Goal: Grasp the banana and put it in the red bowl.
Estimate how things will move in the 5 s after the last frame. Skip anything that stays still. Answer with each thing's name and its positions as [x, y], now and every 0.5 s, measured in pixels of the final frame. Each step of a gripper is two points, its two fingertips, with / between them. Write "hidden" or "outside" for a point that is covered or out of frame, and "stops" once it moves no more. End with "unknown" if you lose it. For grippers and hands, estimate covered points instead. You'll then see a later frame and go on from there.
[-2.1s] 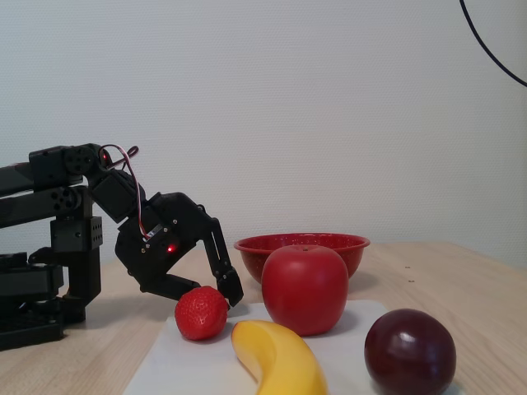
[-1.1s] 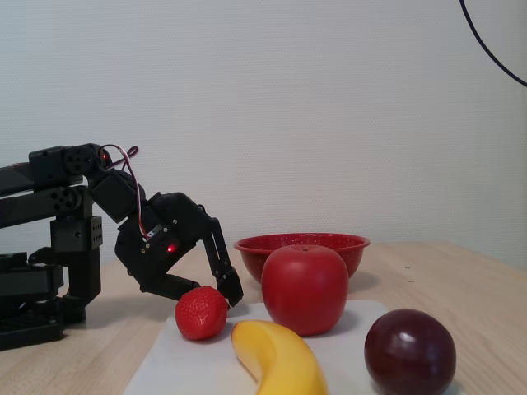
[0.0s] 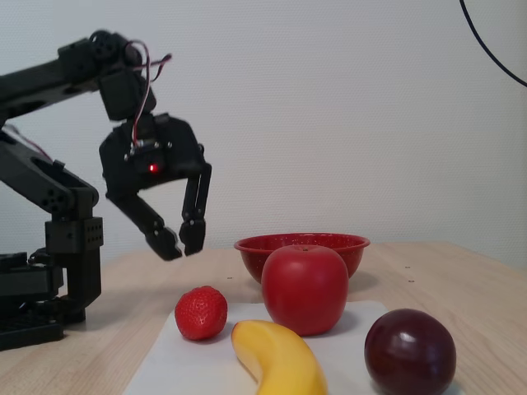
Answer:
yellow banana: [284, 368] [284, 368] [284, 368] [284, 368] [284, 368] [285, 368] [287, 368] [289, 368] [255, 345] [217, 265] [243, 228]
black robot gripper: [176, 258]/[189, 254] [197, 229]/[210, 226] [220, 232]/[241, 228] [234, 262]/[272, 257] [216, 322]/[312, 307] [219, 353]/[333, 335] [235, 374]/[333, 362] [250, 393]/[333, 389] [220, 371]/[305, 367] [193, 273]/[277, 270] [222, 242]/[296, 234]

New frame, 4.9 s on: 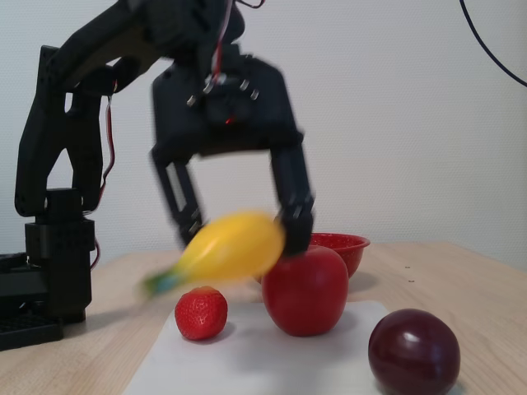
yellow banana: [231, 249] [292, 144] [294, 132] [283, 157] [291, 235] stops
black robot gripper: [207, 260]/[288, 255] [278, 172]/[329, 147] [286, 157]/[320, 132] [273, 169]/[298, 148] [269, 204]/[294, 187] [274, 195]/[290, 184] [275, 155]/[284, 149] [266, 181]/[274, 174] [254, 224]/[263, 215] [244, 262]/[253, 252] [237, 283]/[246, 276]

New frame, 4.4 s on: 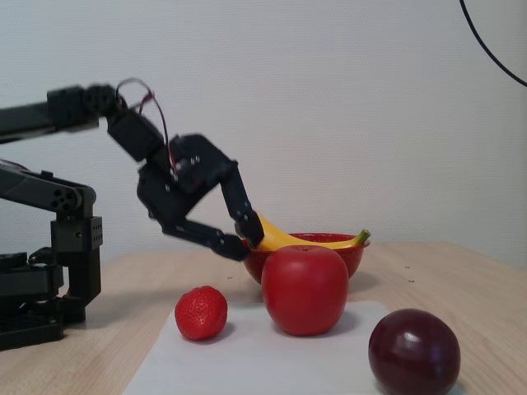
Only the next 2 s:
black robot gripper: [245, 258]/[254, 248] [238, 279]/[247, 271] [231, 301]/[240, 295] [228, 309]/[237, 304] [227, 309]/[236, 304]

